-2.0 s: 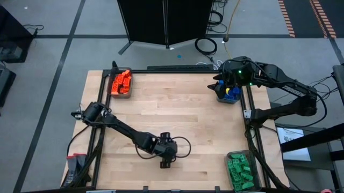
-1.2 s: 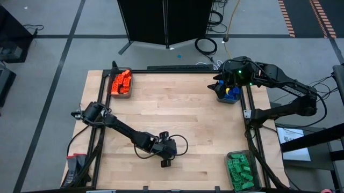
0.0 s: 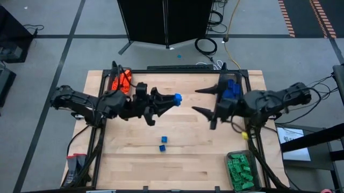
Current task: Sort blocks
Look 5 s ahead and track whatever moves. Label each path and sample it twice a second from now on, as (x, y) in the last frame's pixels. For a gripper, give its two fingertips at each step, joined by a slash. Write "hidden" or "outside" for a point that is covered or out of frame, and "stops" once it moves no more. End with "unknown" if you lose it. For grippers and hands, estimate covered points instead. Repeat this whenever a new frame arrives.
blue block: (177, 100) (179, 100) (182, 96) (183, 98) (184, 100) (185, 100) (185, 101) (186, 95) (197, 86) (234, 68) hidden
robot's left gripper: (177, 97)/(177, 101) (179, 97)/(179, 100) (182, 93)/(182, 97) (182, 95)/(182, 98) (184, 98)/(183, 101) (185, 99)/(184, 102) (186, 101)/(185, 104) (187, 102)/(186, 106) (188, 108)/(188, 116) (159, 81)/(162, 89) (141, 77)/(146, 84)
robot's right gripper: (194, 106)/(196, 91) (185, 107)/(190, 91) (183, 106)/(188, 90) (183, 105)/(188, 89) (183, 104)/(188, 89) (183, 104)/(187, 92) (183, 103)/(185, 95) (182, 103)/(184, 96) (192, 84)/(195, 79) (236, 71)/(240, 69) (227, 88)/(231, 88)

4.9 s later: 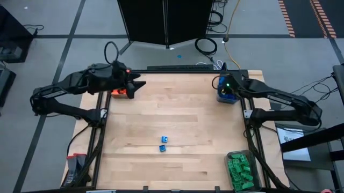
blue block: (162, 148) (162, 148) (162, 148) hidden hidden hidden hidden (177, 114) (172, 99) stops
robot's left gripper: (141, 75)/(147, 81) (143, 84)/(148, 91) (155, 106)/(157, 116) (161, 145)/(162, 156) (164, 144)/(165, 155) (161, 143)/(163, 152) (164, 146)/(164, 150) (180, 115)/(182, 119) (176, 99)/(176, 102) stops
robot's right gripper: (226, 86)/(230, 86) (226, 90)/(234, 89) (220, 78)/(228, 74) (219, 75)/(227, 70) (219, 77)/(227, 72) (220, 78)/(227, 72) (218, 79)/(226, 74) (210, 91)/(211, 80) (187, 106)/(188, 91) (173, 109)/(174, 93) (170, 107)/(171, 94)

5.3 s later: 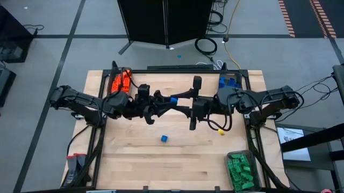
blue block: (174, 101) (209, 69) (221, 80) (221, 81) (221, 81) hidden hidden hidden hidden hidden (222, 82)
blue block: (164, 138) (164, 138) (164, 138) (164, 138) (164, 138) (164, 138) hidden (164, 139) (167, 129) (171, 116) (171, 119)
robot's left gripper: (178, 100)/(177, 104) (164, 90)/(164, 98) (150, 82)/(155, 89) (155, 90)/(160, 97) (160, 97)/(165, 104) (165, 123)/(166, 133) (165, 133)/(165, 143) (165, 137)/(165, 142) (171, 132)/(172, 136) (173, 117)/(173, 121) (173, 119)/(173, 122)
robot's right gripper: (170, 104)/(171, 97) (200, 72)/(204, 66) (235, 73)/(240, 71) (227, 88)/(231, 87) (224, 87)/(236, 86) (218, 80)/(229, 77) (219, 79)/(229, 75) (220, 80)/(230, 76) (208, 88)/(211, 78) (195, 106)/(193, 92) (179, 123)/(175, 109)

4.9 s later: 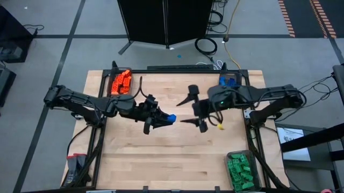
blue block: (171, 118) (171, 119) (171, 122) (173, 119) (188, 98) (211, 88) (221, 84) stops
robot's left gripper: (173, 119)/(173, 122) (173, 119)/(173, 123) (173, 122)/(172, 125) (173, 123)/(172, 127) (162, 101)/(160, 110) (137, 79)/(142, 86) (136, 84)/(141, 92) (135, 83)/(140, 90) (91, 84)/(81, 97) (92, 100)/(82, 114) (117, 114)/(106, 124)
robot's right gripper: (181, 120)/(178, 105) (173, 130)/(168, 115) (167, 130)/(164, 120) (166, 127)/(165, 123) (186, 89)/(187, 85) (225, 76)/(228, 75) (226, 86)/(228, 85) (221, 89)/(231, 87) (255, 99)/(252, 87) (267, 118)/(263, 103) (261, 115)/(251, 100)

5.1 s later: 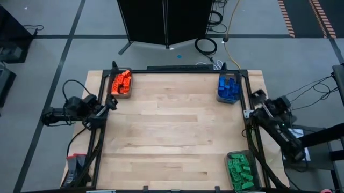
robot's left gripper: (118, 111)/(108, 121) (109, 120)/(96, 130) (110, 124)/(97, 134) (121, 129)/(111, 139) (135, 113)/(132, 124) (134, 118)/(130, 129) (136, 117)/(133, 128) (127, 132)/(118, 143) (131, 127)/(124, 138) stops
robot's right gripper: (263, 117)/(253, 103) (243, 108)/(236, 97) (222, 128)/(215, 117) (222, 138)/(215, 127) (212, 128)/(212, 117) (210, 126)/(211, 116) (210, 127)/(211, 116) (210, 126)/(211, 114) (210, 126)/(211, 115) (210, 126)/(211, 115) (217, 110)/(219, 100)

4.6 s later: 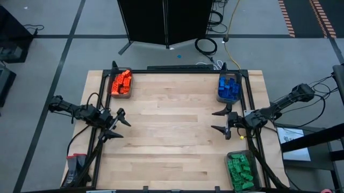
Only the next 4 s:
robot's right gripper: (210, 126)/(211, 114) (219, 107)/(220, 97) (218, 102)/(221, 93) stops

